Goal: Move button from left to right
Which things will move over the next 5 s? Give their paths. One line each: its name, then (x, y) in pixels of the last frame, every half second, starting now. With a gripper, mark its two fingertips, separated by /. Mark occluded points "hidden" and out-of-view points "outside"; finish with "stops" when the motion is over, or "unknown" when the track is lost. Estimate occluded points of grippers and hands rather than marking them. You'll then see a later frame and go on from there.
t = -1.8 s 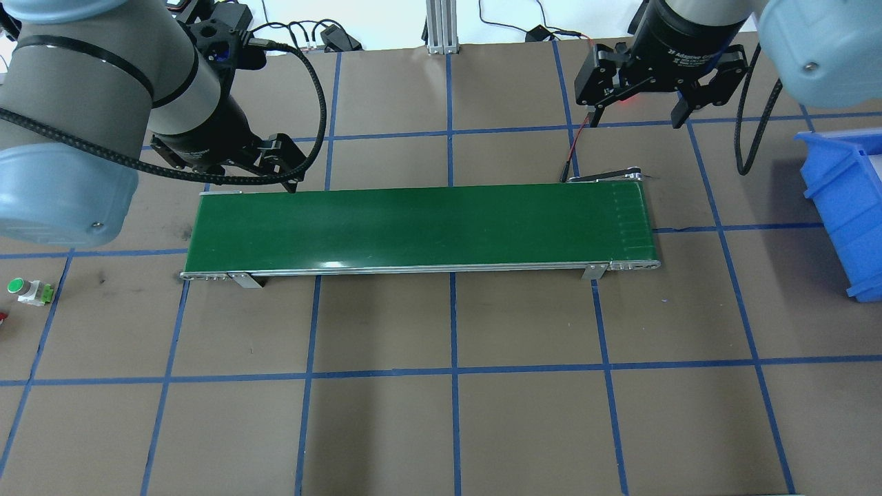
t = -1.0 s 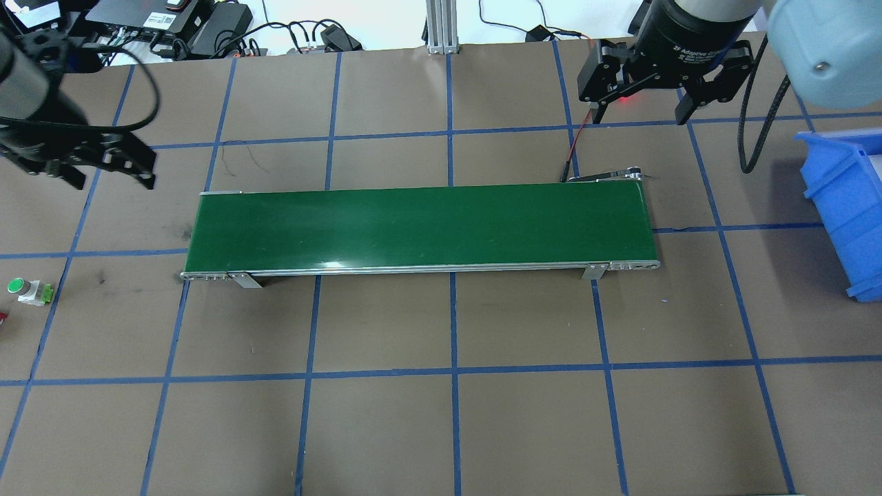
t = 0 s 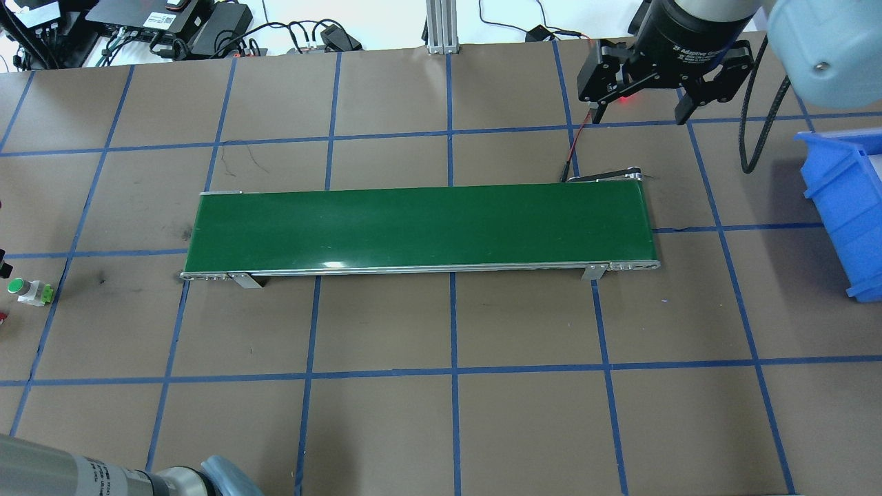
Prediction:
green push button: (32, 291) (32, 291) (32, 291) (32, 291) (35, 292) (17, 272) (47, 230) (112, 198) (164, 191) (181, 197) (195, 216)
robot's left gripper: outside/(1, 270) outside/(21, 282) outside/(39, 288) (22, 290)/(56, 285) (33, 293)/(56, 290) (16, 278)/(40, 275) (26, 224)/(54, 225) (129, 194)/(156, 199) (163, 186)/(190, 191) (179, 197)/(205, 200) (191, 216)/(217, 218)

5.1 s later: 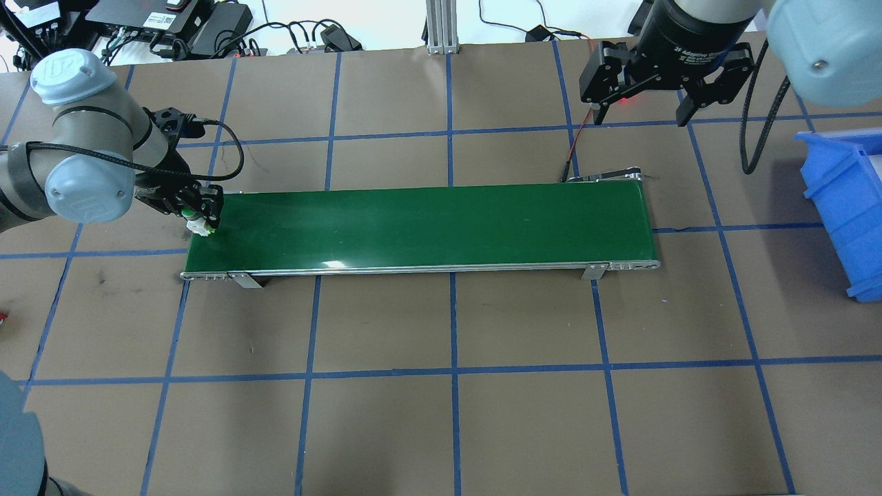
green push button: (198, 222) (214, 226) (249, 223) (281, 223) (312, 221) (343, 220) (372, 220) (400, 219) (429, 218) (460, 216) (488, 216)
robot's left gripper: (194, 221)/(219, 223) (194, 216)/(220, 218) (218, 199)/(276, 206) (217, 213)/(280, 217) (198, 210)/(264, 215) stops
robot's right gripper: (598, 118)/(678, 120) (597, 119)/(677, 121) (598, 122)/(678, 123) (598, 120)/(678, 117) (594, 133)/(672, 130) (593, 136)/(670, 133) (592, 135)/(669, 132) (584, 145)/(657, 143) (556, 161)/(622, 163) (539, 170)/(599, 175) (527, 178)/(582, 184)

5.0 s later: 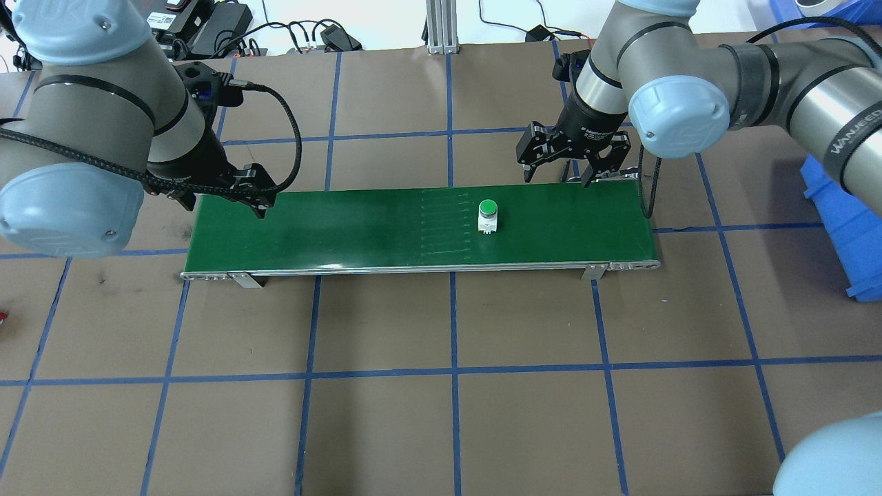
green push button: (488, 216) (519, 215) (552, 215) (583, 209) (624, 188) (732, 170) hidden hidden hidden hidden hidden
robot's left gripper: (194, 205)/(260, 212) (194, 201)/(260, 209) (195, 200)/(260, 209) (194, 199)/(260, 209) (193, 197)/(258, 209) (193, 196)/(258, 209) (193, 192)/(258, 205) (195, 189)/(260, 202) stops
robot's right gripper: (527, 178)/(582, 184) (519, 183)/(573, 193) (527, 204)/(580, 211) (562, 209)/(588, 210) (615, 190)/(615, 190) (720, 161)/(720, 161) outside outside outside outside outside

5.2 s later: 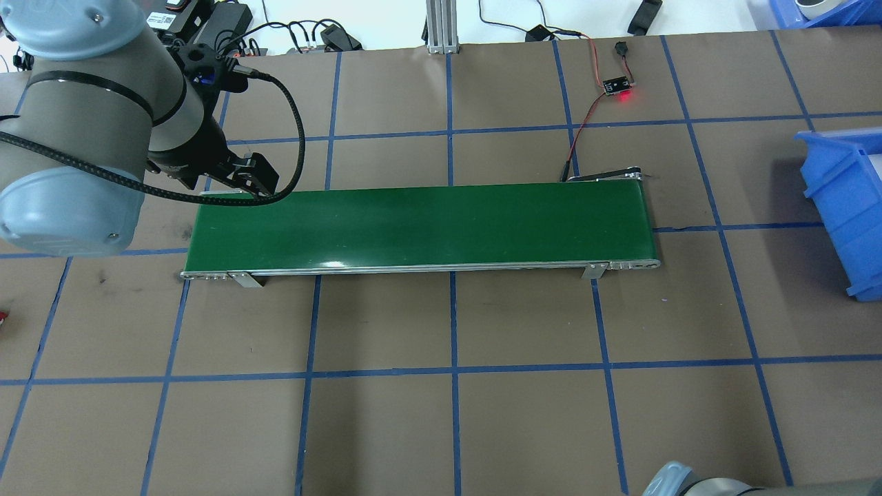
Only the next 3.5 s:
robot's right gripper: outside (835, 156)/outside (662, 151)/(739, 126) (563, 170)/(641, 155) stops

